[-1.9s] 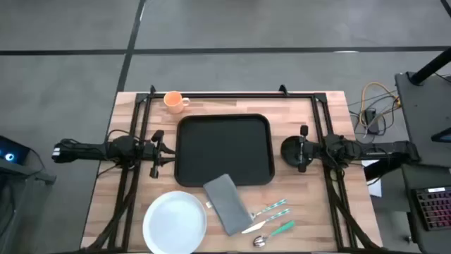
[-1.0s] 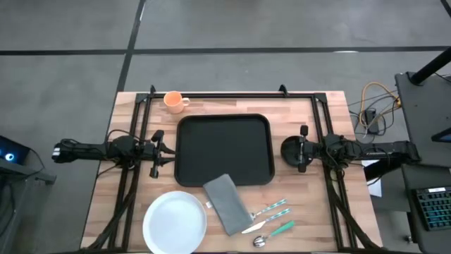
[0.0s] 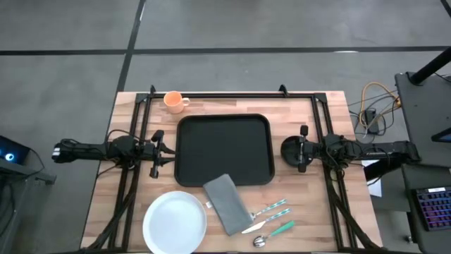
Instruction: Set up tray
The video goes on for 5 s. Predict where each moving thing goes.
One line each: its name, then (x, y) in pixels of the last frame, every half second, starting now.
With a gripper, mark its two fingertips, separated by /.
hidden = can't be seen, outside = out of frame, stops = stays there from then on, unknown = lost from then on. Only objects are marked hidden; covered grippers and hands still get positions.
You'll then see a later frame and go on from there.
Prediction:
robot's left gripper: (179, 155)/(179, 158) (179, 155)/(179, 158) (179, 155)/(179, 158) (179, 155)/(179, 158) (179, 155)/(179, 158) (179, 155)/(179, 158) (179, 155)/(179, 158) (179, 155)/(179, 158) (179, 155)/(179, 158) (179, 155)/(179, 158) (175, 137)/(176, 140)

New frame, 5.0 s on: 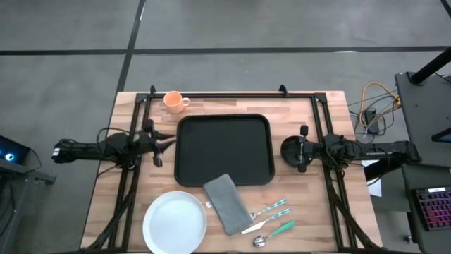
robot's left gripper: (175, 137)/(176, 140) (173, 133)/(174, 136) (170, 125)/(173, 135) (164, 116)/(169, 125) (160, 110)/(167, 117) (161, 104)/(170, 110) (168, 96)/(175, 102) (175, 99)/(181, 105) (177, 100)/(183, 106) stops

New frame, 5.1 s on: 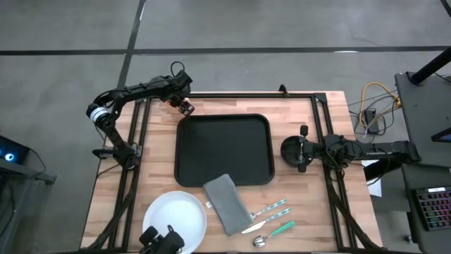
orange mug: (175, 102) (175, 102) (175, 102) hidden (189, 119) (188, 123) stops
robot's left gripper: (179, 103)/(185, 108) (180, 108)/(181, 108) (181, 109)/(181, 109) (187, 117)/(187, 117) (193, 128)/(193, 128) (192, 131)/(192, 131) (192, 129)/(192, 129) (191, 127)/(193, 131) (190, 124)/(193, 129) (189, 117)/(191, 123) (191, 127)/(193, 133)

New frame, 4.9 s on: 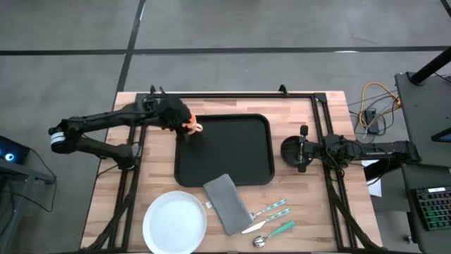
white plate: (175, 223) (175, 223) (175, 223) (175, 223) (175, 223) (178, 226) (181, 228) (184, 231) (180, 231) (180, 225) (188, 209)
robot's left gripper: (190, 122)/(192, 128) (195, 147)/(196, 154) (194, 169)/(194, 177) (193, 189)/(191, 196) (195, 194)/(193, 200) (199, 196)/(196, 203) (200, 199)/(198, 203) (198, 204)/(198, 204) (197, 209)/(197, 209) (202, 208)/(202, 208) (207, 188)/(207, 188)

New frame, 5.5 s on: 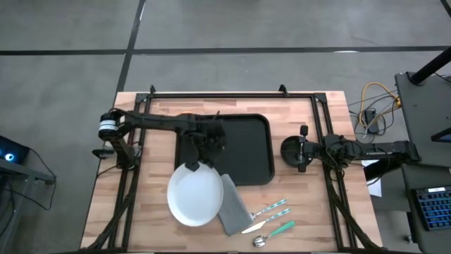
white plate: (195, 194) (198, 175) (200, 166) (201, 163) (202, 159) stops
robot's left gripper: (212, 167)/(212, 167) (215, 147)/(215, 147) (216, 140)/(216, 140) (217, 138)/(217, 138) (218, 134)/(218, 134) (219, 131)/(219, 131) (215, 135)/(215, 135) (215, 134)/(214, 136) (218, 132)/(216, 135) (219, 132)/(217, 135) (224, 141)/(222, 144)

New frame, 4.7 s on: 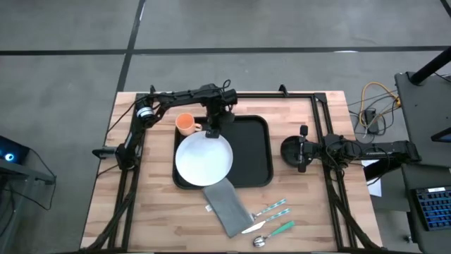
robot's left gripper: (218, 132)/(217, 135) (229, 147)/(226, 149) (229, 163)/(225, 165) (219, 172)/(216, 173) (209, 159)/(205, 163) (206, 147)/(204, 152) (205, 164)/(203, 169) (197, 164)/(194, 169) (195, 162)/(193, 167) (197, 149)/(196, 155) (185, 147)/(184, 153)

